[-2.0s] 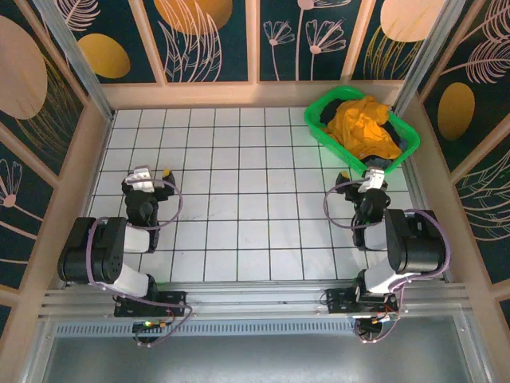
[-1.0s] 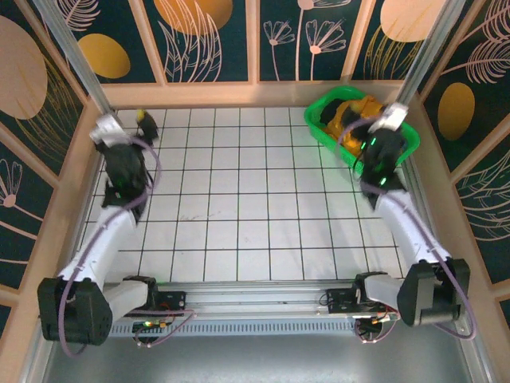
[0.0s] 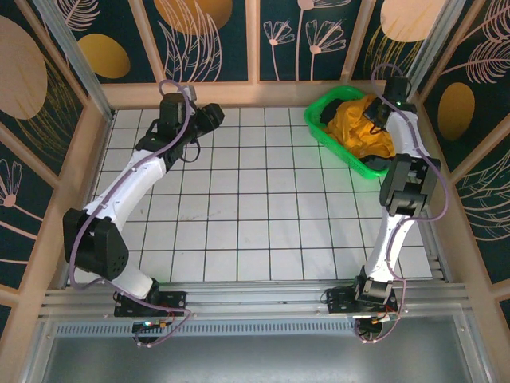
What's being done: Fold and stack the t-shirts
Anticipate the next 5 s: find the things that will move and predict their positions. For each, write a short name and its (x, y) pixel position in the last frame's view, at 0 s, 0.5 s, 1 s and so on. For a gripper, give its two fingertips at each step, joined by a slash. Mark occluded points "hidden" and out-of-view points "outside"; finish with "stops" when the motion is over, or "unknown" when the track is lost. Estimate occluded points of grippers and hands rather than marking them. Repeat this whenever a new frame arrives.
orange t-shirt: (361, 128) (368, 81) (285, 94) (249, 147) (228, 178) (226, 172) (222, 165) (218, 165) (217, 165) (217, 165) (213, 163)
robot's left gripper: (207, 117)/(219, 111) (201, 117)/(212, 111) (178, 119)/(195, 109) (183, 146)/(201, 138) (223, 208)/(243, 210) (208, 205)/(208, 205) (144, 157)/(145, 156) (139, 160)/(139, 159) (141, 162)/(141, 162) (144, 161)/(144, 161) (144, 153)/(145, 153)
robot's right gripper: (374, 116)/(375, 116) (395, 31)/(395, 32) (266, 64)/(272, 65) (244, 131)/(259, 132) (281, 148)/(295, 153) (282, 154)/(293, 159) (281, 153)/(289, 157) (274, 143)/(284, 148) (280, 162)/(289, 165) (279, 163)/(281, 164) (283, 154)/(283, 154)

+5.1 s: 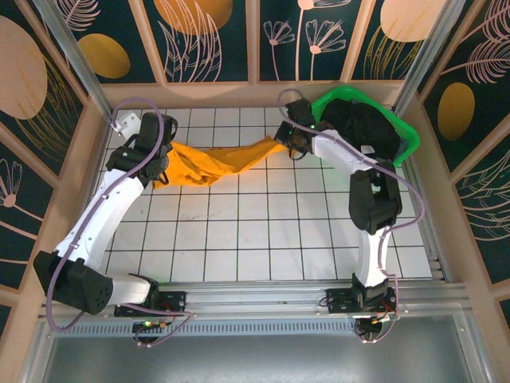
orange t-shirt: (212, 162) (217, 168) (223, 174) (225, 180) (221, 188) (221, 190) (221, 190) (228, 191) (237, 191) (238, 178) (237, 161)
robot's left gripper: (143, 143)/(144, 143) (120, 104)/(121, 103) (83, 105)/(83, 105) (152, 140)/(152, 140) (143, 145)/(163, 134) (142, 167)/(158, 153) (143, 167)/(158, 153) (143, 167)/(158, 154) (149, 192)/(162, 182) (157, 233)/(169, 222) (166, 232)/(170, 228)
robot's right gripper: (283, 139)/(284, 139) (303, 78)/(303, 78) (331, 87)/(331, 87) (300, 149)/(308, 154) (312, 169)/(323, 175) (312, 197)/(323, 201) (314, 199)/(327, 202) (316, 201)/(323, 203) (334, 197)/(334, 197) stops

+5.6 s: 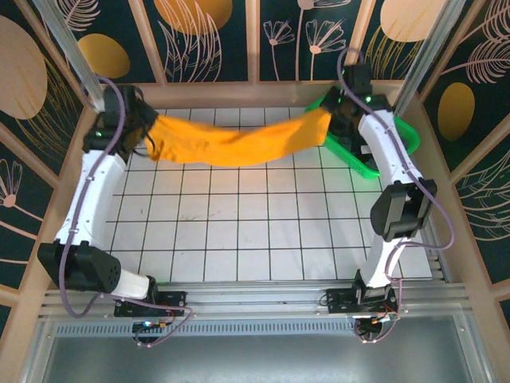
orange t-shirt: (236, 140) (215, 102) (212, 135) (203, 124) (195, 119) (206, 174) (207, 175) (225, 177) (233, 179) (231, 176) (228, 173)
robot's left gripper: (146, 117)/(147, 116) (84, 75)/(84, 75) (83, 65)/(83, 64) (90, 47)/(91, 46) (93, 136)/(95, 131) (135, 211)/(142, 196) (148, 206)/(152, 195) (151, 198)/(157, 184) (153, 199)/(159, 187) (151, 184)/(158, 175) (140, 163)/(152, 151)
robot's right gripper: (330, 107)/(330, 107) (347, 79)/(347, 80) (338, 57)/(338, 57) (310, 42)/(310, 42) (324, 112)/(326, 114) (315, 171)/(328, 179) (281, 162)/(288, 165) (301, 168)/(307, 172) (311, 180)/(319, 185) (311, 173)/(320, 178) (310, 171)/(319, 176)

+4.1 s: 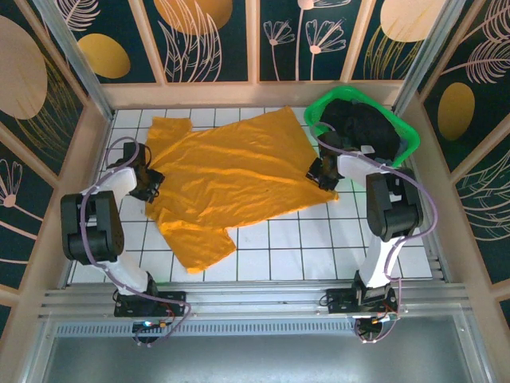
orange t-shirt: (234, 180) (230, 175) (228, 172) (228, 172) (228, 172) (227, 172) (226, 173) (226, 173) (226, 171) (226, 166) (227, 161)
robot's left gripper: (153, 196)/(159, 184) (151, 179)/(158, 169) (136, 169)/(148, 157) (156, 244)/(168, 231) (165, 258)/(173, 248) (166, 242)/(167, 241) (163, 242)/(164, 241) (164, 243)/(164, 242) (164, 243)/(164, 243) (166, 237)/(167, 237) (166, 186)/(166, 185)
robot's right gripper: (311, 178)/(320, 184) (310, 172)/(319, 178) (310, 169)/(320, 175) (303, 166)/(315, 172) (299, 176)/(311, 182) (322, 192)/(332, 199) (324, 202)/(331, 207) (322, 206)/(328, 211) (325, 209)/(328, 211) (326, 200)/(326, 200) (320, 170)/(321, 170)

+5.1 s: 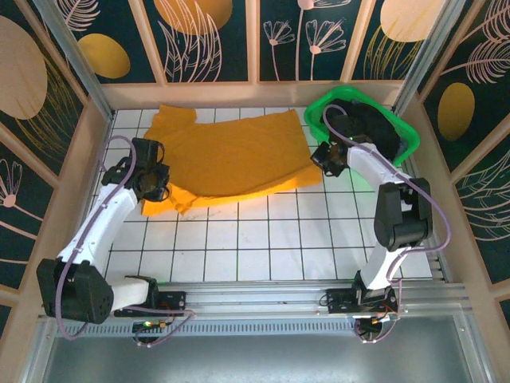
orange t-shirt: (227, 160) (224, 157) (224, 156) (223, 156) (223, 156) (223, 156) (223, 156) (233, 163) (242, 170) (245, 174) (245, 174)
green plastic basket: (362, 132) (362, 132) (365, 131) (370, 129) (376, 128) stops
robot's left gripper: (162, 181)/(162, 181) (150, 165)/(150, 165) (152, 157)/(153, 157) (145, 152)/(159, 140) (125, 197)/(134, 184) (129, 201)/(133, 192) (135, 202)/(138, 196) (130, 204)/(130, 204) (144, 210)/(144, 209) (137, 222)/(142, 208) (184, 212)/(188, 198)
robot's right gripper: (319, 165)/(319, 165) (313, 150)/(313, 150) (309, 146)/(309, 147) (303, 135)/(312, 141) (314, 135)/(322, 141) (298, 150)/(304, 154) (298, 162)/(303, 165) (306, 166)/(309, 168) (325, 195)/(329, 198) (311, 182)/(321, 187) (258, 173)/(268, 176)

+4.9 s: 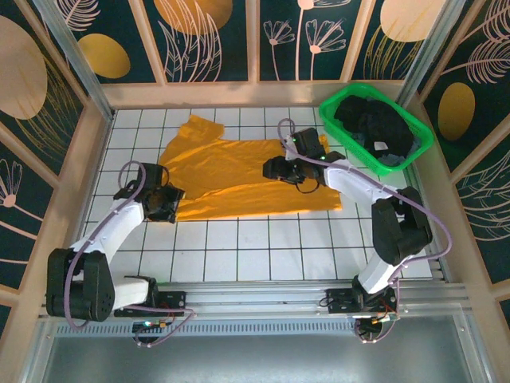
robot's left gripper: (176, 212)/(181, 197) (197, 206)/(200, 196) (199, 194)/(199, 193) (210, 184)/(210, 183) (208, 179)/(208, 179) (213, 178)/(213, 177) (213, 171)/(218, 168) (165, 179)/(176, 172) (160, 199)/(163, 197) (159, 189)/(159, 189) (147, 190)/(157, 184)
robot's right gripper: (264, 173)/(276, 176) (257, 173)/(267, 175) (258, 173)/(268, 175) (262, 171)/(271, 173) (262, 171)/(271, 173) (262, 173)/(272, 176) (263, 175)/(272, 178) (263, 179)/(272, 182) (262, 181)/(271, 184) (262, 181)/(271, 184) (279, 179)/(288, 184)

